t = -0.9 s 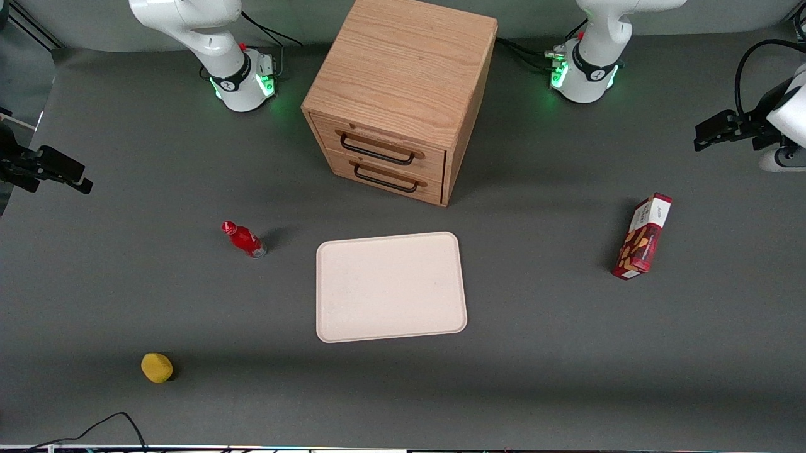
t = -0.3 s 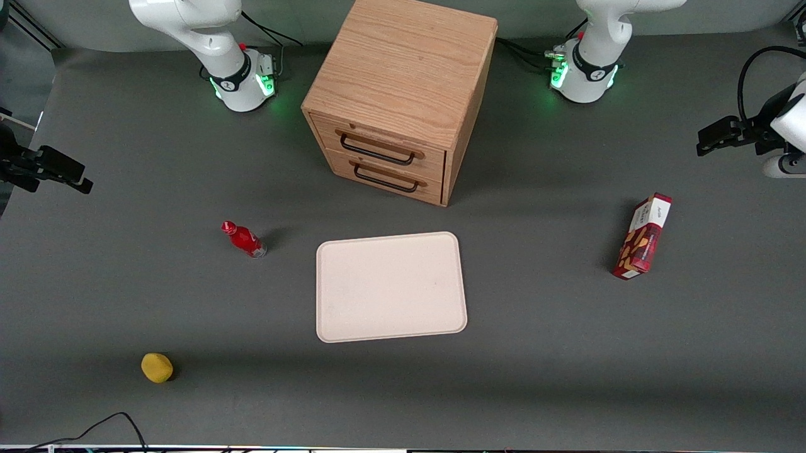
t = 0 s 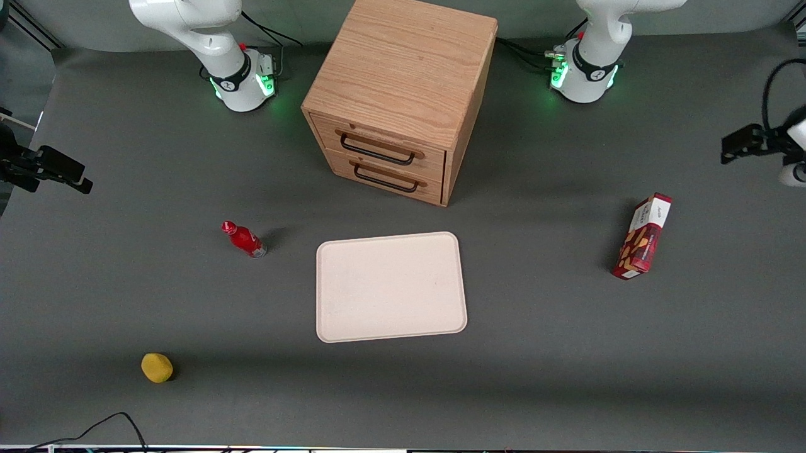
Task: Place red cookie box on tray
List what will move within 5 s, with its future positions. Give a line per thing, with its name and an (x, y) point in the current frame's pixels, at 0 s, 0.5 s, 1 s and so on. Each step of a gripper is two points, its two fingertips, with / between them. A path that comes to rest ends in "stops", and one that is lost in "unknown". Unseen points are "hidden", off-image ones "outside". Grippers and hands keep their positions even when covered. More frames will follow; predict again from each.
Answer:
red cookie box: (642, 237) (642, 237) (642, 237) (642, 237) (646, 237) (620, 231) (502, 239) (458, 263) (448, 279) stops
gripper: (722, 158)/(780, 161) (690, 209)/(731, 222) (645, 216)/(680, 231) (636, 227)/(655, 235) (655, 235)/(662, 237) (607, 221)/(615, 220) (486, 228)/(493, 226) (445, 263)/(451, 262) (446, 276)/(452, 275) (438, 278)/(465, 275) (499, 264)/(542, 253)

